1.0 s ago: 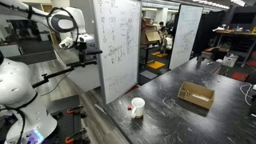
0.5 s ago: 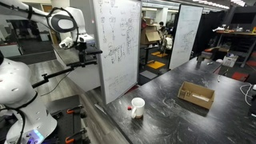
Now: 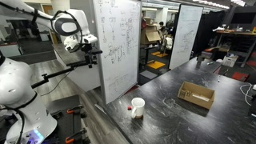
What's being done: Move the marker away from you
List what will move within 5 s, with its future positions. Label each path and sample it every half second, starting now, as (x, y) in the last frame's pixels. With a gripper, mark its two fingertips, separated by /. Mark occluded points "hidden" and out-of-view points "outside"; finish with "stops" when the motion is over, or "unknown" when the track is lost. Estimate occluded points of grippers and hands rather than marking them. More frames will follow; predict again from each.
red marker: (134, 108) (134, 108) (134, 108) (134, 108) (134, 108) (134, 108) (134, 108) (134, 103) (134, 95) (138, 88) (143, 87)
gripper: (91, 68)/(91, 63) (102, 77)/(104, 72) (112, 87)/(114, 82) (121, 99)/(123, 92) (126, 102)/(127, 95) (128, 107)/(129, 99) (130, 109)/(131, 103) (131, 108)/(131, 105) (130, 100)/(130, 98) (134, 89)/(134, 88) (139, 89)/(139, 88)

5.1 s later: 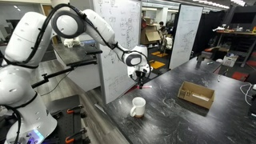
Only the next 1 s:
red marker: (144, 87) (147, 91) (149, 94)
gripper: (140, 89)/(140, 88) (143, 92)/(143, 91) (145, 95)/(145, 94)

